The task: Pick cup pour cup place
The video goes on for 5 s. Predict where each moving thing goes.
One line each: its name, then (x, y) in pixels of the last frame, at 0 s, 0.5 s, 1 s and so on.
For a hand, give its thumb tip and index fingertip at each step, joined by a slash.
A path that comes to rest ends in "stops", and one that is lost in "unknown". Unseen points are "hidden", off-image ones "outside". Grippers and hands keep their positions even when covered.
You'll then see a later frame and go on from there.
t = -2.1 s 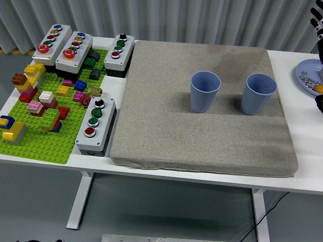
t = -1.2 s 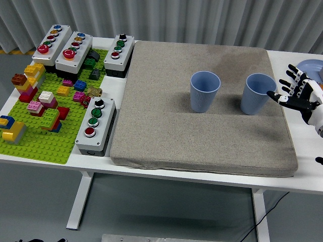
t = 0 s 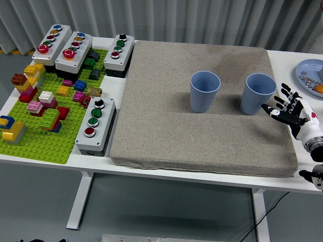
right robot hand: (262, 105)/(282, 84) (258, 103)/(277, 82) (255, 104)/(275, 84) (253, 103)/(273, 85) (252, 103)/(271, 86) (249, 102)/(268, 86) (245, 101)/(265, 85) (244, 100)/(263, 84) (243, 99)/(262, 84) stops

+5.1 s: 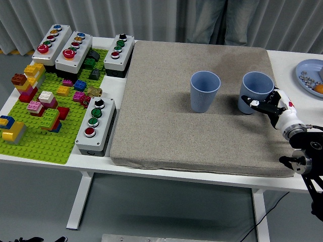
blue plastic cup: (255, 92) (251, 80) (247, 69) (241, 65) (233, 63) (228, 62) (229, 60) (227, 60) stops
right robot hand: (242, 97)/(261, 82) (238, 88)/(255, 70) (234, 79)/(251, 59) (230, 77)/(244, 53) (223, 77)/(236, 49) (219, 78)/(230, 47) (220, 76)/(230, 43) (220, 77)/(226, 43) (220, 76)/(224, 41) (220, 76)/(223, 42) (219, 75)/(220, 41)
human hand on the left: outside outside outside outside outside outside outside outside outside (87, 8)/(88, 17) (58, 15)/(56, 25)
human hand on the right: outside outside outside outside outside outside (241, 1)/(242, 4) (214, 7)/(214, 10) (159, 24)/(159, 30) (121, 6)/(126, 11) outside

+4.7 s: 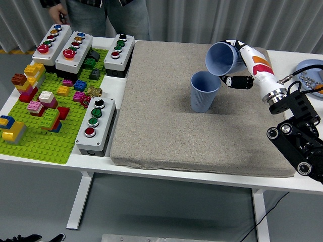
blue plastic cup: (226, 59) (226, 58) (226, 59) (227, 60) (226, 60) (227, 57) (228, 56) (228, 56) (228, 56) stops
right robot hand: (220, 76)/(222, 42) (219, 75)/(220, 40) (220, 77)/(219, 42) (221, 77)/(219, 43) (221, 76)/(217, 42) (224, 75)/(218, 40) (226, 73)/(219, 38) (227, 73)/(219, 39) (229, 73)/(217, 39) (232, 70)/(221, 35) (230, 71)/(220, 36)
human hand on the left: (67, 14)/(65, 23) (52, 16)/(50, 27) (59, 3)/(56, 10) outside outside (64, 4)/(60, 9) (72, 16)/(69, 21) (88, 18)/(84, 24) (91, 18)/(86, 22) (98, 22)/(94, 27) (95, 20)/(90, 25)
human hand on the right: outside outside outside outside (141, 3)/(141, 8) (141, 1)/(140, 6) (140, 2)/(138, 7) (150, 1)/(149, 6) (164, 2)/(163, 7) (157, 4)/(154, 10) outside

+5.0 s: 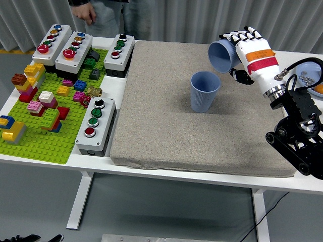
blue plastic cup: (229, 54) (234, 51) (249, 42) (264, 51) (262, 65) (257, 82) (252, 87) (251, 88) (252, 89) (251, 90) (250, 91)
right robot hand: (230, 71)/(220, 36) (231, 68)/(227, 33) (237, 56)/(252, 27) (249, 55)/(270, 42) (249, 67)/(269, 56) (244, 85)/(264, 73) (239, 91)/(259, 78) (238, 92)/(258, 79) (239, 94)/(258, 80) (238, 96)/(258, 81) (237, 99)/(257, 84)

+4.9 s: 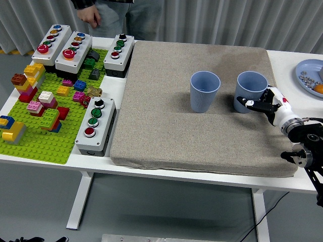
grey push-button box: (74, 56) (74, 56) (74, 56) (70, 40) hidden hidden hidden hidden hidden hidden hidden
right robot hand: (237, 98)/(257, 83) (238, 103)/(259, 86) (247, 110)/(265, 88) (259, 106)/(276, 81) (274, 76)/(296, 52) (292, 42)/(310, 30) (309, 59)/(312, 28) (309, 63)/(311, 31) stops
human hand on the left: (99, 24)/(95, 28) (90, 28)/(74, 38) (89, 37)/(63, 45) (83, 23)/(55, 33) outside outside outside outside outside outside outside

